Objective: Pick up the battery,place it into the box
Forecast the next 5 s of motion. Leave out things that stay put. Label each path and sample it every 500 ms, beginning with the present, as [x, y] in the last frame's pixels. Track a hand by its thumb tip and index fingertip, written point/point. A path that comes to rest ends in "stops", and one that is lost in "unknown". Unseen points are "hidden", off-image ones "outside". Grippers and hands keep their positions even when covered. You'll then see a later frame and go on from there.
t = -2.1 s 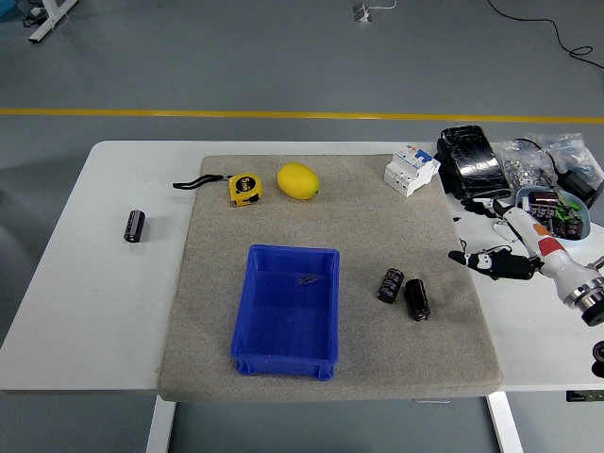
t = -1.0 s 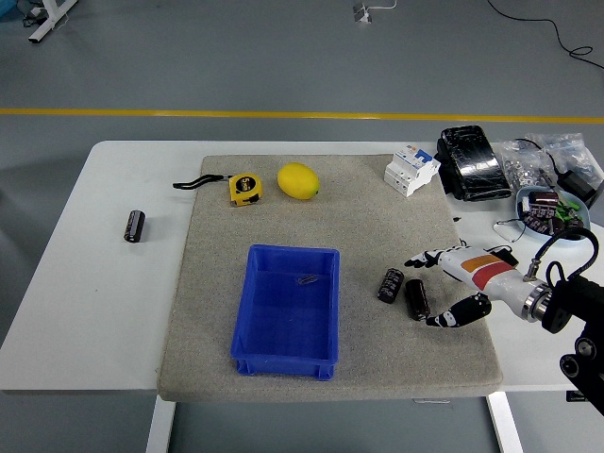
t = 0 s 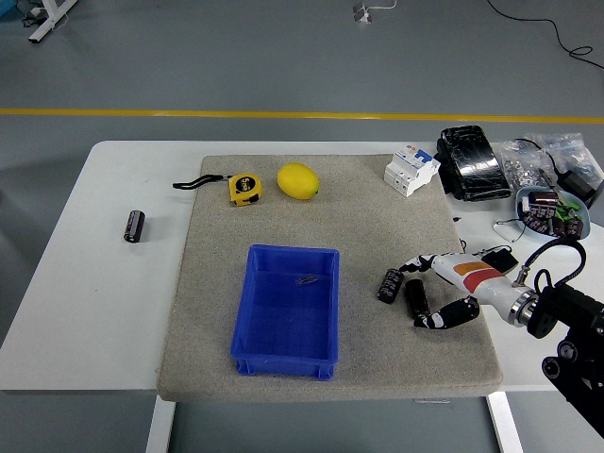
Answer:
black cylindrical battery: [417, 299] [420, 299] [423, 304] [421, 294] [374, 269] [302, 290] [297, 327] stops
white and black robot hand: [414, 323]/[399, 270] [416, 327]/[408, 280] [418, 323]/[413, 286] [416, 314]/[412, 277] [371, 291]/[363, 248] [303, 313]/[282, 269] [296, 327]/[259, 248] [327, 284]/[302, 206] [372, 292]/[362, 227] [371, 300]/[367, 242] [376, 299]/[377, 248]

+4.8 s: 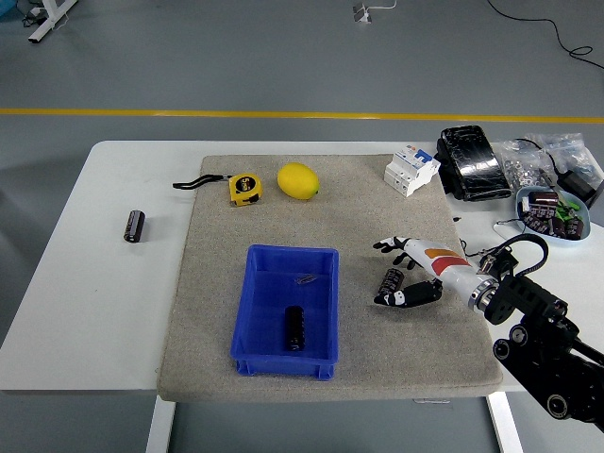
black cylindrical battery: [391, 285] [391, 285] [393, 284] [390, 271] [328, 279] [276, 307] [272, 323] [282, 322] stops
white and black robot hand: [374, 300]/[373, 246] [380, 298]/[383, 251] [383, 297]/[384, 255] [379, 283]/[381, 243] [322, 297]/[313, 247] [292, 312]/[273, 246] [303, 303]/[288, 223] [353, 249]/[364, 175] [451, 199]/[477, 161] [512, 225]/[505, 188] [532, 218]/[512, 178]

